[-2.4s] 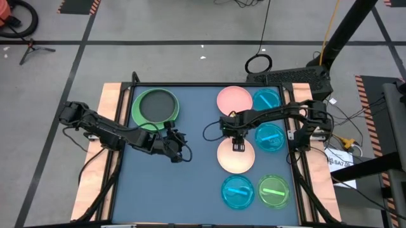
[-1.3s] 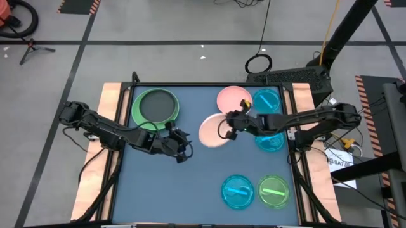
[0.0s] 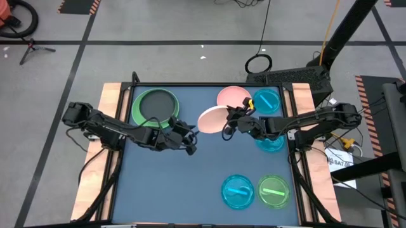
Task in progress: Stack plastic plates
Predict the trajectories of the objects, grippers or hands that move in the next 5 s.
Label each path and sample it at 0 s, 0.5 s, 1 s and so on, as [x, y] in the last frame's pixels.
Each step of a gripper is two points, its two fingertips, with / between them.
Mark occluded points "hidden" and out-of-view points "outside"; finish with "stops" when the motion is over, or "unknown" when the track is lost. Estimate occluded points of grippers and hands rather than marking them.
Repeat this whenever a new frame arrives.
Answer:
pale peach plate: [214, 119] [212, 122] [209, 124] [205, 124] [199, 115] [181, 95] [169, 96] [157, 96] [151, 100] [153, 104] [156, 105]
robot's left gripper: [195, 126]/[199, 131] [195, 124]/[199, 128] [196, 123]/[199, 127] [196, 123]/[197, 125] [188, 115]/[190, 116] [171, 98]/[173, 98] [156, 90]/[157, 90] [148, 98]/[149, 98] [142, 103]/[145, 103] [141, 104]/[146, 103] [138, 99]/[143, 98]
robot's right gripper: [226, 107]/[226, 106] [222, 109]/[222, 109] [218, 113]/[218, 113] [217, 114]/[219, 111] [222, 108]/[227, 103] stops

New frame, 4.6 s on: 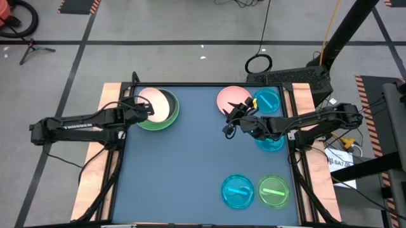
pink plate: [234, 101] [234, 101] [234, 101] [234, 101] [234, 101] [235, 101] [235, 100] [222, 96] [202, 94] [180, 98] [167, 104]
robot's left gripper: [140, 103]/[144, 103] [138, 98]/[142, 98] [151, 107]/[155, 109] [154, 110]/[158, 113] [147, 102]/[152, 104] [143, 98]/[147, 100] [143, 98]/[147, 100] [146, 97]/[151, 99] [142, 97]/[147, 100] [138, 97]/[143, 100] [138, 97]/[143, 100]
robot's right gripper: [223, 108]/[228, 103] [223, 109]/[228, 103] [220, 113]/[224, 107] [217, 115]/[220, 111] [219, 109]/[222, 106] [220, 112]/[224, 108] [220, 111]/[221, 110] [214, 109]/[214, 109] [196, 107]/[196, 107] [176, 113]/[176, 113] [172, 121]/[171, 120]

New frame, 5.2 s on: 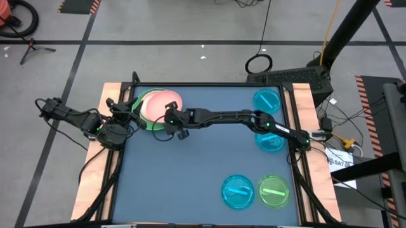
translucent blue plate: [270, 137] [270, 137] [270, 137] [270, 137] [270, 137] [270, 137] [269, 136] [269, 133] [266, 130] [233, 115] [195, 104]
robot's left gripper: [138, 97]/[143, 100] [139, 98]/[144, 101] [142, 100]/[146, 103] [144, 102]/[148, 105] [144, 102]/[149, 106] [147, 107]/[151, 111] [147, 107]/[151, 111] [147, 106]/[151, 110] [146, 105]/[150, 108] stops
robot's right gripper: [169, 120]/[168, 118] [171, 117]/[170, 113] [193, 133]/[194, 129] [207, 150]/[207, 147] [213, 151]/[213, 147] [238, 136]/[241, 133] [254, 136]/[258, 134] [254, 136]/[256, 135] [251, 136]/[251, 136] [227, 124]/[227, 124] [195, 117]/[195, 117]

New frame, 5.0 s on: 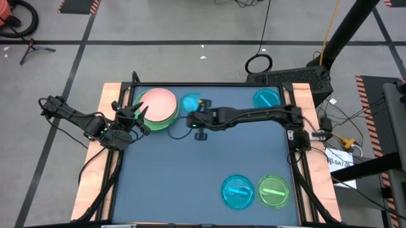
translucent blue plate: [195, 104] [168, 104] [162, 102] [159, 104] stops
robot's right gripper: [195, 117]/[195, 117] [174, 117]/[174, 117] [169, 114]/[169, 114] [169, 116]/[169, 114] [176, 113]/[176, 111] [202, 119]/[202, 116] [213, 127]/[213, 125] [244, 106]/[246, 104] [251, 102]/[257, 100] [250, 106]/[255, 103] [252, 104]/[253, 103]

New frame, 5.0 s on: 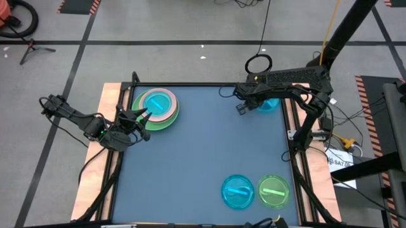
translucent blue plate: [266, 99] [261, 98] [231, 99] [200, 101] [170, 103] [163, 103] [159, 104] stops
robot's right gripper: [252, 104]/[253, 103] [247, 101]/[247, 101] [217, 103]/[217, 103] [190, 112]/[190, 112] [174, 118]/[174, 118] [170, 118]/[170, 117] [170, 115]/[169, 113] [172, 115]/[172, 112] [196, 135]/[195, 132] [222, 154]/[221, 151] [243, 172]/[243, 167]

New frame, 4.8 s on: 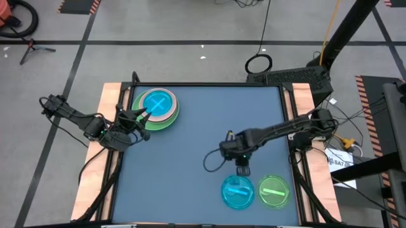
translucent blue plate: [238, 192] [238, 192] [238, 192] [238, 192] [234, 189] [217, 174] [195, 136] [178, 100] [166, 94] [164, 95] [159, 103]
robot's right gripper: [238, 164]/[238, 161] [239, 170]/[239, 164] [233, 177]/[232, 171] [232, 179]/[231, 174] [230, 175]/[230, 175] [222, 160]/[222, 159] [197, 121]/[197, 121] [191, 92]/[191, 92] [178, 85]/[178, 85] [174, 88]/[175, 87] [171, 93]/[174, 91]

